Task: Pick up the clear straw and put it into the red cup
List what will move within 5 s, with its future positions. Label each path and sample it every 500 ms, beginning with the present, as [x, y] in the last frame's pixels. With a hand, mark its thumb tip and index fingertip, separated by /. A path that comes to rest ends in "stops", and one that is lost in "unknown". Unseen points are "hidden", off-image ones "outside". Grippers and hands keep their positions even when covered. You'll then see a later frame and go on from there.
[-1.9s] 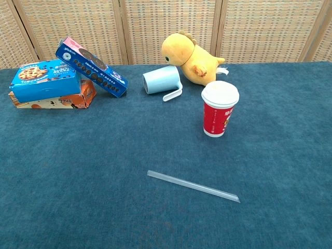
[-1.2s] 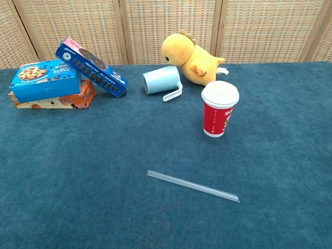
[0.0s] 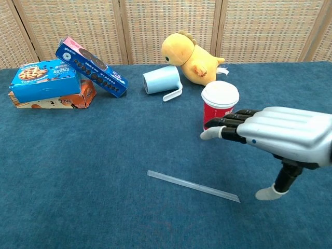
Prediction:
clear straw: [193, 186] [193, 186] [193, 186] [193, 186] [193, 186] [193, 186] [193, 186] [194, 185] [194, 186] [194, 180] [183, 164]
five-fingered robot hand: [257, 196]/[202, 136] [213, 195]/[168, 141] [192, 186]/[172, 155] [190, 175]/[181, 151] [181, 182]/[177, 160] [176, 184]/[173, 162] [171, 185]/[170, 166] [169, 184]/[170, 171] [171, 185]/[172, 175] [173, 184]/[173, 175] [159, 169]/[158, 161]

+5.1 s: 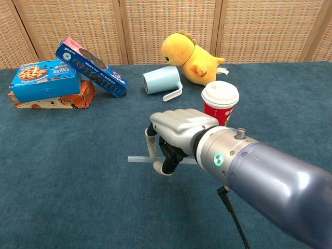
clear straw: [180, 161] [164, 106] [203, 26] [233, 17] [214, 23] [199, 23] [186, 25] [189, 32] [195, 40] [194, 43] [196, 48]
five-fingered robot hand: [156, 165]/[154, 157] [147, 101]/[145, 95] [191, 0]/[192, 0] [226, 0]/[228, 0] [206, 4]/[208, 0] [191, 2]/[193, 0] [177, 5]/[178, 2] [181, 17]/[183, 11] [186, 23]/[188, 17] [185, 26]/[187, 20] [187, 31]/[188, 25]

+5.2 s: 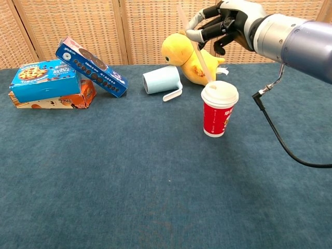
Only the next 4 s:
clear straw: [198, 51] [202, 60] [206, 71] [210, 79] [213, 88] [214, 96] stops
five-fingered robot hand: [188, 34]/[189, 27] [191, 41]/[193, 35] [197, 54]/[197, 48] [203, 65]/[202, 59] [206, 73]/[207, 67] [206, 79]/[216, 69] [209, 73]/[218, 63] [240, 55]/[240, 41] outside

